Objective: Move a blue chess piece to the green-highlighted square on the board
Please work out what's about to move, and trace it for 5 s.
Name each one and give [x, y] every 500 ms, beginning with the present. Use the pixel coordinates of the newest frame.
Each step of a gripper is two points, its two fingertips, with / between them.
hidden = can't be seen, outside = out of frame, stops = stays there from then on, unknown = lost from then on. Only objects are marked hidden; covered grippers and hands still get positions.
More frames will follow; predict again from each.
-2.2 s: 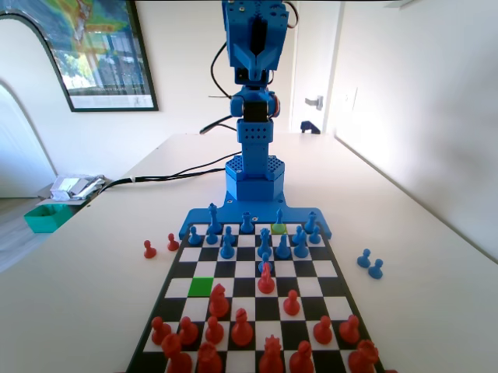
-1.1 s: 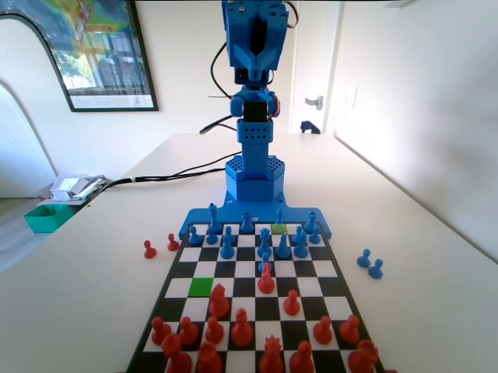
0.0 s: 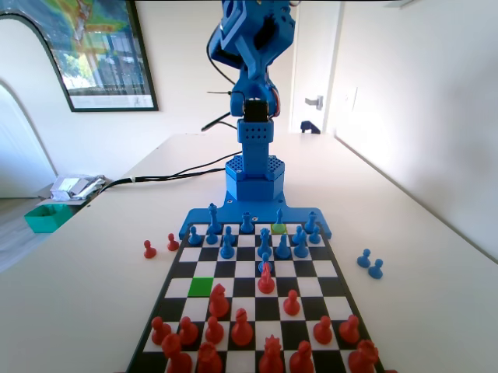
gripper: [252, 102]/[252, 102] [241, 138]/[241, 138] [253, 173]/[253, 173] [263, 199]/[266, 197] [275, 210]/[279, 207] [276, 219]/[279, 215] [277, 229]/[280, 224] [288, 227]/[290, 222] [285, 228]/[286, 222] [281, 231]/[282, 225] [280, 234]/[281, 228]

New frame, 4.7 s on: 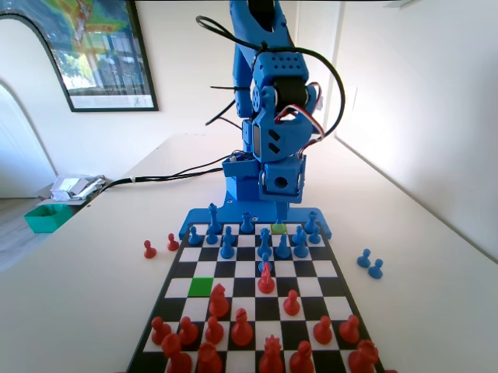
blue chess bishop: [279, 221] [279, 221] [279, 221] [280, 222] [276, 209] [261, 213] [239, 228] [218, 243] [209, 256] [204, 268] [200, 277]
gripper: [280, 232]/[282, 227] [281, 235]/[282, 230] [279, 237]/[280, 233] [279, 238]/[279, 236] [279, 224]/[280, 222] [261, 218]/[262, 216] [236, 225]/[238, 223] [215, 253]/[218, 252] [198, 283]/[201, 282] [192, 292]/[195, 290] [194, 293]/[197, 291]

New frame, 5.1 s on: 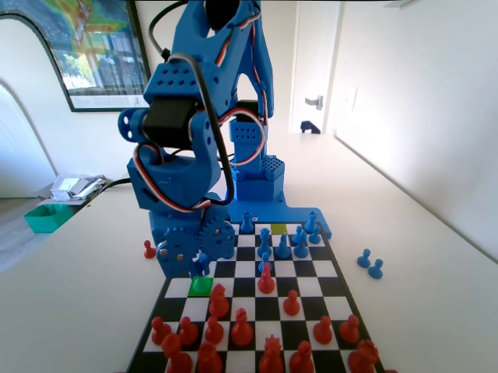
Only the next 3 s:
gripper: [195, 292]/[198, 291] [195, 294]/[204, 290] [201, 280]/[218, 272] [194, 256]/[194, 256] [180, 196]/[180, 196] [207, 109]/[207, 109] [245, 97]/[245, 97]

